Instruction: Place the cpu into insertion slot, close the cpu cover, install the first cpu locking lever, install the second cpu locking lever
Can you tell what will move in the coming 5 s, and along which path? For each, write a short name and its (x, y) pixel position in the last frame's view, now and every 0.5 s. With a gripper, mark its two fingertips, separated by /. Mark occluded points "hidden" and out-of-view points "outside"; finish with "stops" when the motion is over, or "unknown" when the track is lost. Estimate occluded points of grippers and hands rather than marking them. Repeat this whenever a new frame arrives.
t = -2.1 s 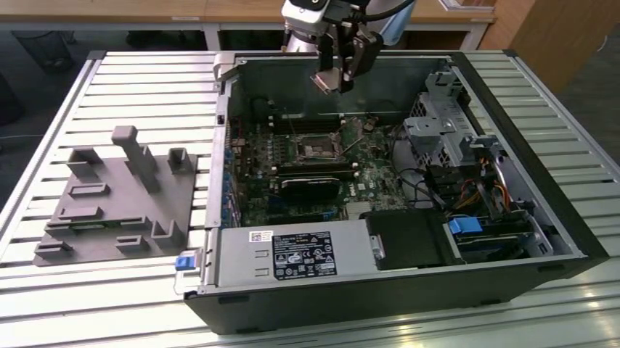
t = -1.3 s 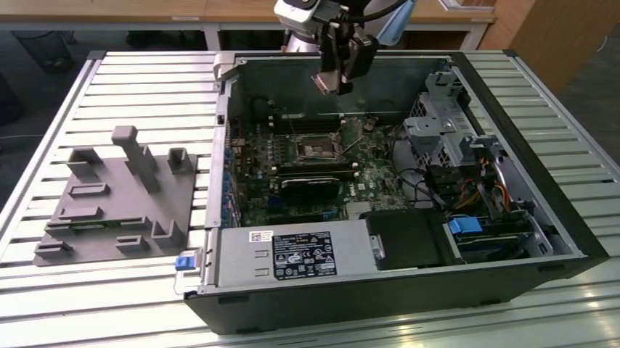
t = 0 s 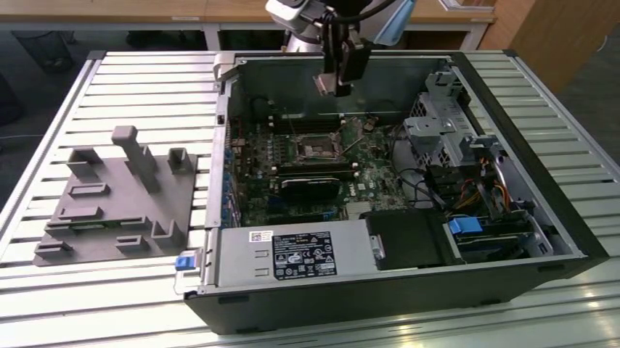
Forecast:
silver CPU chip: (329, 83) (329, 85) (329, 87) (329, 89) (329, 90) (328, 90) (328, 91) (328, 93) stops
gripper: (340, 108)/(331, 89) (339, 110)/(331, 91) (339, 113)/(331, 93) (339, 114)/(330, 95) (339, 114)/(331, 95) (338, 115)/(331, 96) (338, 116)/(331, 96) (338, 117)/(331, 98) (338, 118)/(331, 99) stops

